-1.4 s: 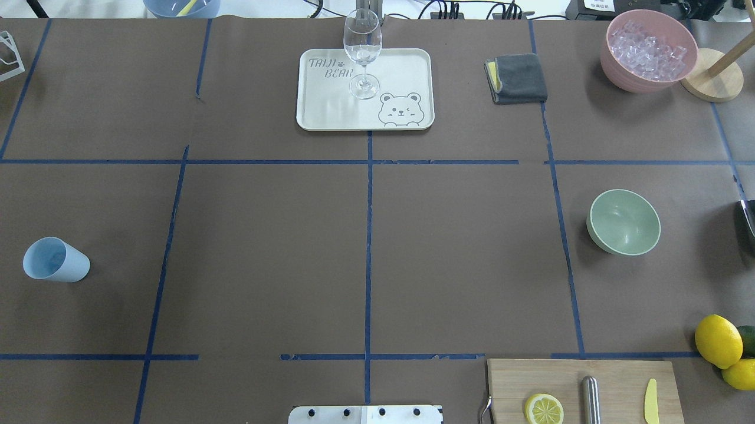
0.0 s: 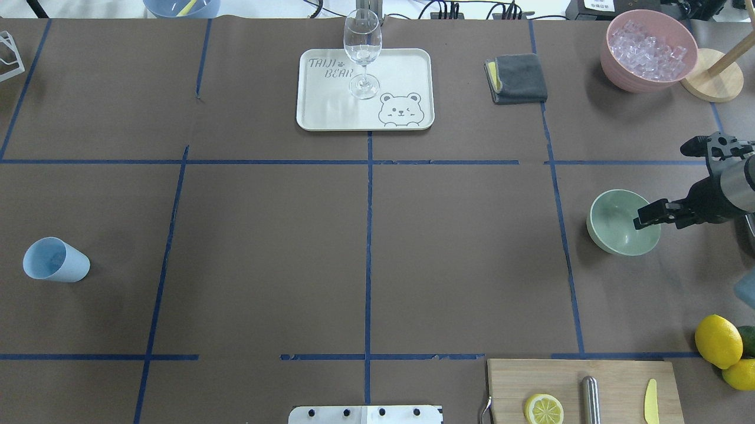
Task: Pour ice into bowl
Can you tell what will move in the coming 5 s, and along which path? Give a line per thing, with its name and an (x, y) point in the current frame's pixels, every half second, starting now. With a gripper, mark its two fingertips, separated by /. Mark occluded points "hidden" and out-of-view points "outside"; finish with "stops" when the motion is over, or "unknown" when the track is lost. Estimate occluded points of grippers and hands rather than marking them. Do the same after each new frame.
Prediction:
green bowl: (623, 223) (623, 223) (622, 222) (604, 217) (569, 216) (419, 235) (356, 236) (336, 230) (325, 230) stops
robot's right gripper: (637, 224)/(676, 224) (629, 227)/(667, 227) (628, 230)/(646, 229) (626, 223)/(629, 223) (560, 223)/(562, 224) (442, 247)/(445, 247) (385, 250)/(388, 251) (366, 243)/(369, 244) (352, 244)/(355, 245) (342, 238)/(356, 246) (394, 184)/(433, 211)

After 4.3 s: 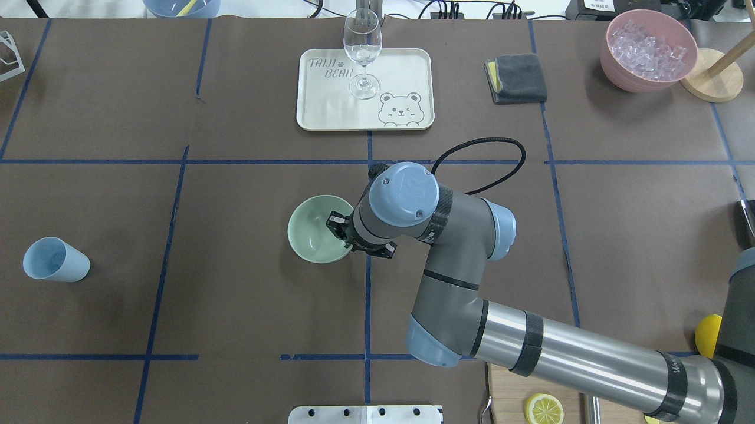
robot's left gripper: outside outside outside outside/(18, 213) outside/(31, 236) (5, 264)/(52, 257) (22, 279)/(71, 274) (39, 301)/(87, 294) (28, 294)/(76, 286) (32, 283)/(79, 277) (26, 272)/(73, 265)
robot's right gripper: (348, 243)/(353, 246) (351, 212)/(382, 231) (485, 173)/(526, 197) (615, 177)/(658, 191) (655, 179)/(699, 191) stops

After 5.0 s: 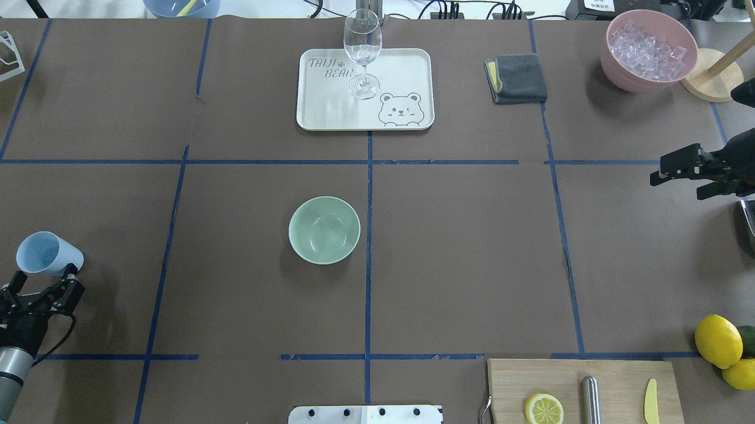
light blue cup: (48, 254) (46, 253) (47, 249) (46, 243) (42, 235) (55, 223) (107, 209) (159, 194) (208, 195) (250, 212) (273, 218)
ice cubes: hidden hidden hidden hidden hidden hidden hidden (172, 197) (209, 200) (248, 216) (267, 222)
robot's left gripper: (25, 272)/(73, 265) (25, 267)/(73, 260) (38, 251)/(86, 244) (27, 241)/(75, 233) (30, 236)/(71, 229) (36, 213)/(74, 210) (77, 196)/(114, 198) (153, 179)/(189, 185) (199, 178)/(236, 190) (238, 191)/(271, 208) (265, 194)/(289, 214)

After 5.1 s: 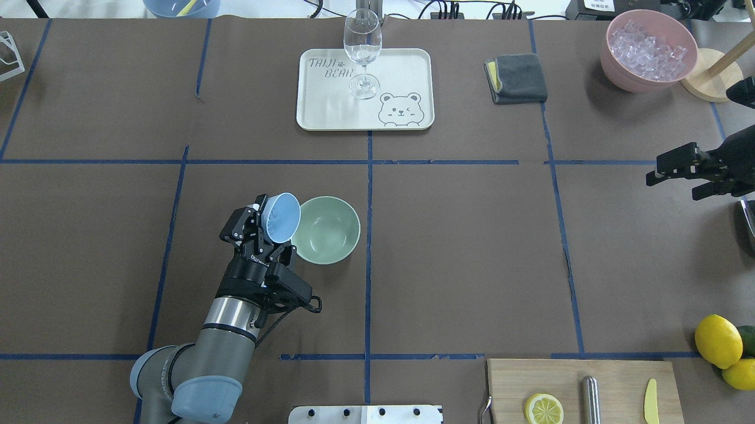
light blue cup: (278, 219) (276, 221) (278, 221) (282, 216) (282, 210) (280, 207) (269, 200) (230, 194) (163, 189) (113, 200) (70, 210)
ice cubes: (271, 223) hidden hidden hidden (324, 233) stops
robot's left gripper: (267, 193)/(288, 214) (275, 194)/(286, 216) (289, 198)/(290, 219) (295, 191)/(287, 211) (300, 190)/(285, 207) (298, 187)/(284, 205) (278, 174)/(284, 197) (211, 170)/(245, 188) (152, 170)/(192, 179) (99, 184)/(138, 194) (65, 194)/(103, 205)

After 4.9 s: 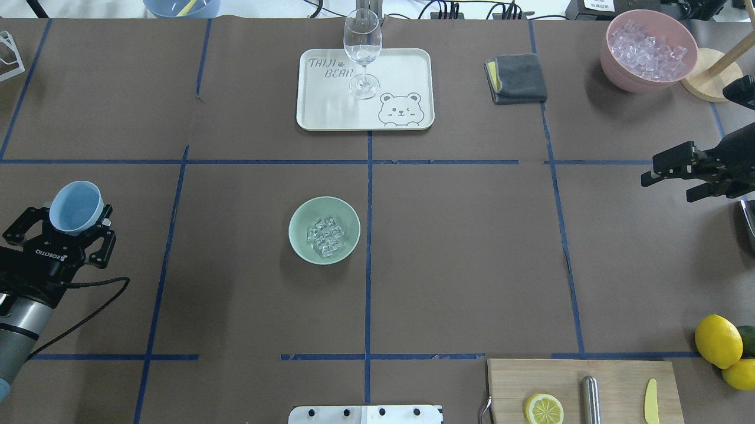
light blue cup: (78, 208) (52, 214) (32, 218) (39, 220) (49, 222) (49, 223) (49, 224) (49, 225) (49, 227) (49, 231) (50, 235)
robot's left gripper: (70, 191)/(110, 203) (44, 203)/(80, 211) (21, 209)/(56, 212) (37, 211)/(70, 213) (43, 213)/(75, 216) (45, 215)/(77, 217) (45, 215)/(78, 218) (44, 217)/(77, 219) (41, 218)/(78, 221) (34, 223)/(80, 228) (25, 231)/(71, 240)

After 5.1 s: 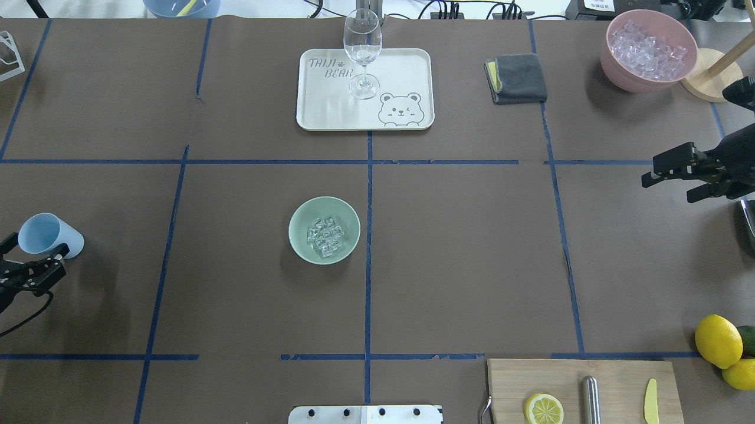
green bowl: (324, 230) (324, 230) (324, 230) (324, 230) (324, 230) (324, 230) (324, 230) (324, 230) (335, 227) (382, 216) (429, 204)
ice cubes: (326, 236) (326, 236) (326, 236) (326, 236) (326, 236) (326, 236) (326, 236) (326, 236) (336, 233) (380, 222) (424, 211)
robot's left gripper: (23, 236)/(68, 246) (19, 258)/(62, 272) outside/(39, 301) outside outside outside outside outside outside outside outside
robot's right gripper: (644, 183)/(686, 197) (644, 183)/(686, 197) (639, 179)/(682, 196) (576, 192)/(619, 207) (454, 228)/(498, 245) (368, 237)/(409, 257) (340, 229)/(380, 250) (341, 232)/(378, 251) (345, 236)/(367, 247) (358, 234)/(360, 234) (431, 213)/(432, 214)

